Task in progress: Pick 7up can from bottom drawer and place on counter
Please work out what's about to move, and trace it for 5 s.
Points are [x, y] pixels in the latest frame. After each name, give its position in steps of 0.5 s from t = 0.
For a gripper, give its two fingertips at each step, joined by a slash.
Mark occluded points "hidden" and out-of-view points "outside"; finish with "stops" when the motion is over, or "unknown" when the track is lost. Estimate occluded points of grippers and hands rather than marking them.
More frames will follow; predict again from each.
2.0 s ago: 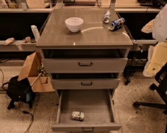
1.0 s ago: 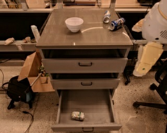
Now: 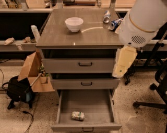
robot gripper with yellow fingers: [117, 76]/[116, 32] [114, 77]/[113, 34] [111, 78]/[110, 36] [106, 80]/[105, 40] [100, 82]/[101, 45] [96, 87]/[98, 50] [92, 91]/[95, 58] [92, 92]/[95, 59] [92, 94]/[95, 62] [90, 96]/[94, 67] [88, 99]/[92, 71]

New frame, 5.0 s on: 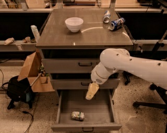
robot gripper with yellow fingers: [88, 99]/[92, 71] [88, 102]/[93, 75] [88, 103]/[93, 77] [88, 105]/[92, 79] [88, 109]/[92, 85] [88, 113]/[92, 91] [87, 115]/[91, 95] [87, 116]/[91, 96] [86, 118]/[91, 98] [85, 119]/[89, 99] [84, 119]/[88, 100]

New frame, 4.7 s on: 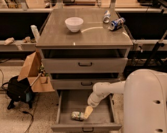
robot gripper with yellow fingers: [85, 119]/[89, 100] [83, 119]/[87, 101] [82, 119]/[86, 102] [81, 120]/[85, 103] [80, 120]/[84, 103] [79, 120]/[83, 104] [78, 120]/[82, 104] [77, 120]/[81, 105] [77, 122]/[81, 106] stops

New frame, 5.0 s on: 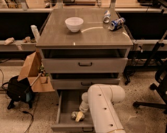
white and green 7up can: [78, 116] [78, 115] [78, 114] [78, 115] [78, 115] [78, 112] [78, 110] [77, 108] stops
robot gripper with yellow fingers: [77, 122]/[80, 107] [78, 119]/[80, 110] [79, 119]/[80, 110] [79, 119]/[80, 111] [79, 119]/[80, 111] [80, 116]/[81, 108] [80, 114]/[82, 106] [81, 112]/[81, 104] [81, 112]/[80, 103] stops

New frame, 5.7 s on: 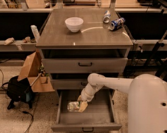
white and green 7up can: [75, 107] [75, 106] [74, 105] [74, 103] [74, 101] [73, 94] [71, 89] [70, 85] [68, 81] [67, 77] [69, 68]
robot gripper with yellow fingers: [80, 111]/[79, 102] [80, 112]/[79, 102] [79, 110]/[79, 100] [79, 108]/[78, 97] [79, 107]/[78, 95] [78, 100]/[77, 88] [76, 95]/[75, 83] [75, 91]/[73, 79] [73, 88]/[72, 75] [72, 83]/[71, 70] [72, 76]/[72, 62]

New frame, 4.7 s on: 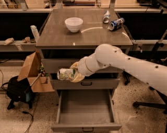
white and green 7up can: [67, 75] [69, 65] [71, 54] [71, 45] [72, 40] [72, 37] [71, 35] [70, 32] [71, 31] [73, 31] [74, 30]
robot gripper with yellow fingers: [72, 81]/[71, 68] [72, 73]/[73, 58] [74, 64]/[75, 48] [74, 54]/[76, 39] [74, 49]/[76, 34] [75, 46]/[76, 32] [74, 45]/[76, 31] [74, 41]/[76, 28] [74, 40]/[76, 26] [76, 39]/[78, 26] [77, 38]/[79, 26]

